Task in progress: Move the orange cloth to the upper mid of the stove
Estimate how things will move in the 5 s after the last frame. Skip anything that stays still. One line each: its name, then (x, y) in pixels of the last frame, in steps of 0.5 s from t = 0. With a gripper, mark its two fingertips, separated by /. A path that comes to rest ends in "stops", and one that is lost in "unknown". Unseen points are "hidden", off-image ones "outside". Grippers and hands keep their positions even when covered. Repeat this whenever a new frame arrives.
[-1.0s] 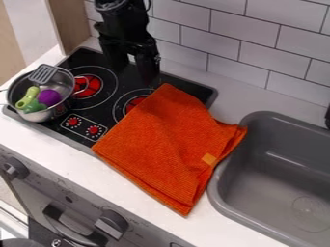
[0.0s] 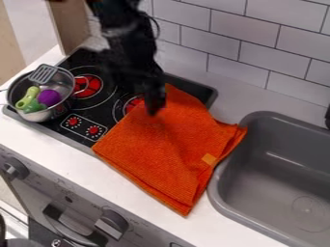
orange cloth: (167, 145) (167, 145) (167, 145) (169, 144) (169, 133) (165, 110) (150, 81) (146, 71) (145, 69) (128, 67) (125, 64)
black robot gripper: (121, 100)/(153, 114) (148, 116)/(171, 129) (160, 134)/(164, 136) (167, 134)/(172, 136) (168, 122)/(173, 124) (165, 100)/(169, 102) (148, 73)/(153, 75) (145, 63)/(149, 65) (143, 61)/(148, 63) (112, 55)/(135, 62) (106, 40)/(134, 47)

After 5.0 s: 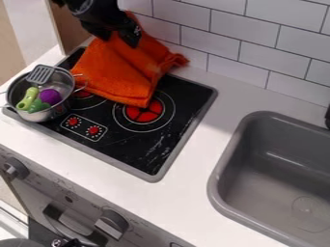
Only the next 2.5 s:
orange cloth: (125, 64) (126, 69) (126, 72) (125, 72) (125, 74) (126, 74)
black robot gripper: (106, 40)/(134, 47) (99, 54)/(127, 64) (98, 59)/(125, 71) (95, 52)/(125, 63) (76, 17)/(106, 25) outside

